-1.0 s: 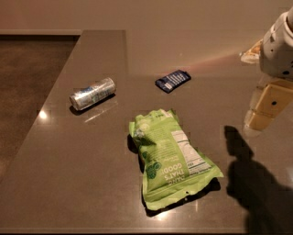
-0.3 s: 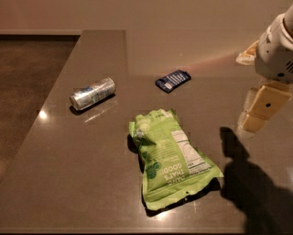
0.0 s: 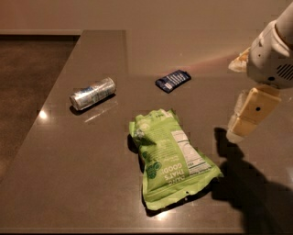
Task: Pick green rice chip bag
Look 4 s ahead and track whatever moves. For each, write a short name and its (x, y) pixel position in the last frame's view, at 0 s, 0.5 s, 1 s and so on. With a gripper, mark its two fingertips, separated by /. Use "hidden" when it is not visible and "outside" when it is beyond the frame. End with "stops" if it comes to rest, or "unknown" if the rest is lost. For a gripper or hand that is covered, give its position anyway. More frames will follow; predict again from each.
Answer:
green rice chip bag: (168, 159) (168, 159) (168, 159) (169, 159) (169, 160) (170, 157) (174, 150) (178, 143) (187, 130)
robot gripper: (233, 140)/(229, 67) (213, 150)/(213, 81) (187, 161)/(194, 94) (174, 166)/(184, 103) (162, 171)/(175, 112) (155, 171)/(169, 121) (160, 159)/(170, 127) (165, 148)/(170, 134) (174, 134)/(179, 126)

